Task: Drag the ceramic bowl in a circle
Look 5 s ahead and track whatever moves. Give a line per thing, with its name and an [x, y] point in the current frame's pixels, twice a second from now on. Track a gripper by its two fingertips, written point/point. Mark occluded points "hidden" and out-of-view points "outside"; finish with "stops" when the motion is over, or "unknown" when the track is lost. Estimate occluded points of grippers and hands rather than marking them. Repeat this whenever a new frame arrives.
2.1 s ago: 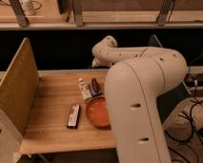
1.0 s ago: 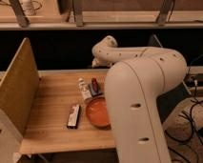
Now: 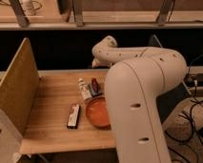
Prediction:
robot's right gripper: [94, 67]/[110, 66] [93, 66]/[109, 65] [94, 67]/[111, 64] [101, 74]/[118, 72] [95, 73]/[113, 71] [96, 76]/[114, 77] [105, 92]/[123, 88] [108, 96]/[124, 90] [104, 107]/[120, 103] [106, 109]/[123, 106] [106, 108]/[122, 105]

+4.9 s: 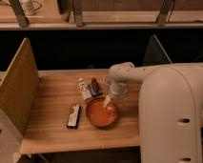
orange ceramic bowl: [102, 112] [102, 112] [101, 114] [100, 116] [99, 119] [97, 115] [96, 111] [94, 115] [103, 115] [105, 109] [101, 108]
robot's right gripper: [106, 109]/[122, 105] [108, 109]/[123, 105] [107, 112]/[118, 109] [111, 112]/[112, 112] [113, 114]/[114, 113] [120, 109]/[121, 108] [112, 104]/[114, 104] [107, 108]/[108, 107] [119, 114]/[120, 114] [121, 108]/[122, 108] [112, 102]/[113, 102]

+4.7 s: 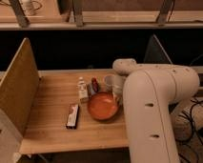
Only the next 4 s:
orange ceramic bowl: [103, 106] [100, 110] [99, 114] [110, 115] [107, 109] [96, 110] [93, 114] [94, 115] [94, 115]
robot's right gripper: [117, 105]/[118, 105] [109, 103]/[110, 103] [113, 108]/[114, 108] [126, 111]/[128, 111] [122, 106]/[123, 106] [108, 104]/[110, 104] [101, 110]/[113, 106] [100, 111]/[115, 107] [107, 103]/[123, 100]

